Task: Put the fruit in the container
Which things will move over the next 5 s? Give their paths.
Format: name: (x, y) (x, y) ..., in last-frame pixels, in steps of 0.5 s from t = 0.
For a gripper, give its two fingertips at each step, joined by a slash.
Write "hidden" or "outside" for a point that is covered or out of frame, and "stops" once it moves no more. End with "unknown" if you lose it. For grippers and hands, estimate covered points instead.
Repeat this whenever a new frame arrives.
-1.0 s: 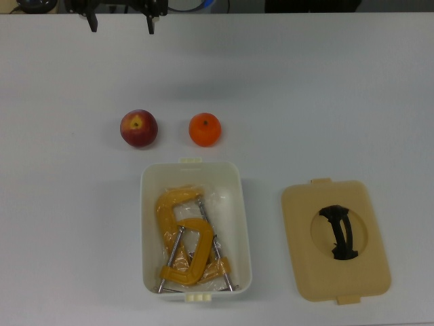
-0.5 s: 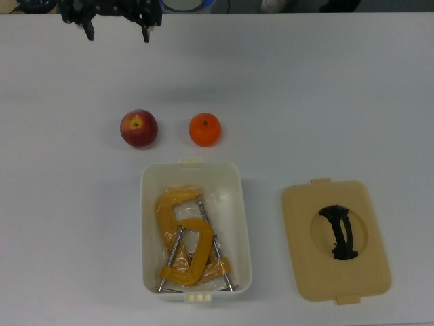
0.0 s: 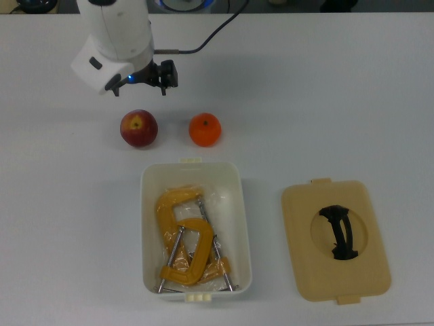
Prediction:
red apple: (139, 128) (139, 128) (138, 128) (128, 122) (140, 148) (166, 189) (178, 203) stops
gripper: (119, 93)/(162, 92) (113, 112)/(154, 111) (118, 127)/(156, 125) (109, 119)/(147, 119) (117, 147)/(164, 145) (140, 180)/(189, 178) (157, 137)/(203, 135) (181, 127)/(221, 121) (190, 127)/(228, 121) (188, 134)/(217, 129) (182, 136)/(217, 132)

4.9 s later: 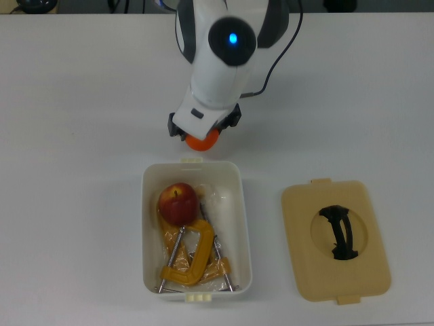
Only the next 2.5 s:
small orange: (201, 134) (205, 148) (197, 176) (216, 198) (222, 202) (222, 202)
gripper: (184, 138)/(216, 133) (179, 145)/(219, 142) (180, 188)/(220, 190) (159, 177)/(209, 182) (146, 120)/(195, 127) (130, 32)/(181, 38)

